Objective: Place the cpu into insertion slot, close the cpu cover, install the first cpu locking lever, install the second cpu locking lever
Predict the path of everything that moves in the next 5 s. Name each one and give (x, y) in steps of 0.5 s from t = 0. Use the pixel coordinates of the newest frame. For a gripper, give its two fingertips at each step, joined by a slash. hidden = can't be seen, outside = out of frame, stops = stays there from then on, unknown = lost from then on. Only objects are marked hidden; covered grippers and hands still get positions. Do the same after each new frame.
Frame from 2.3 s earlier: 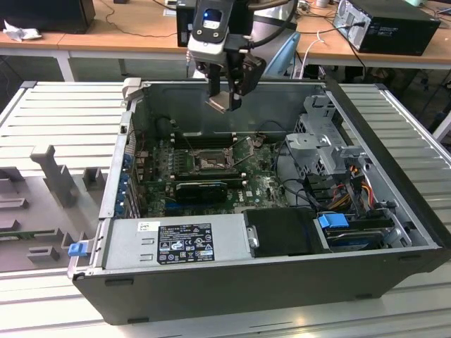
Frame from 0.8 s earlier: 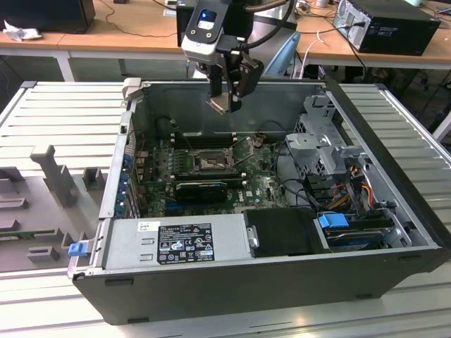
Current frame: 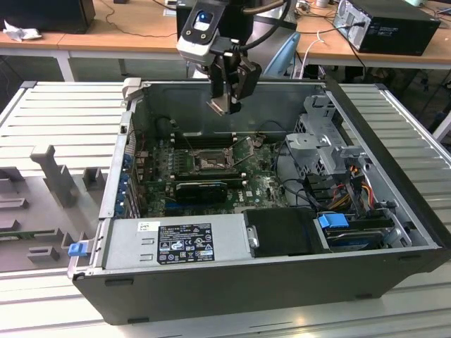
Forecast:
square silver CPU: (225, 104) (225, 106) (226, 107) (226, 108) (227, 109) (227, 111) (226, 114) (225, 118) (224, 121) (223, 124) (222, 128)
gripper: (232, 112)/(218, 99) (232, 114)/(220, 101) (231, 116)/(221, 102) (231, 117)/(223, 103) (230, 118)/(224, 103) (229, 119)/(225, 104) (229, 122)/(225, 107) (226, 127)/(223, 112) (225, 130)/(222, 114) (224, 131)/(221, 117) (223, 137)/(221, 122)

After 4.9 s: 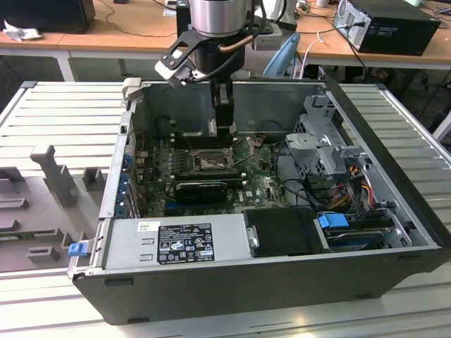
square silver CPU: (222, 127) (221, 131) (220, 134) (220, 137) (220, 141) (220, 144) (219, 147) (219, 150) stops
gripper: (223, 136)/(221, 121) (222, 141)/(219, 125) (221, 144)/(219, 129) (221, 146)/(219, 131) (221, 150)/(218, 135) (221, 154)/(218, 139) (220, 158)/(218, 143) (220, 160)/(218, 145) stops

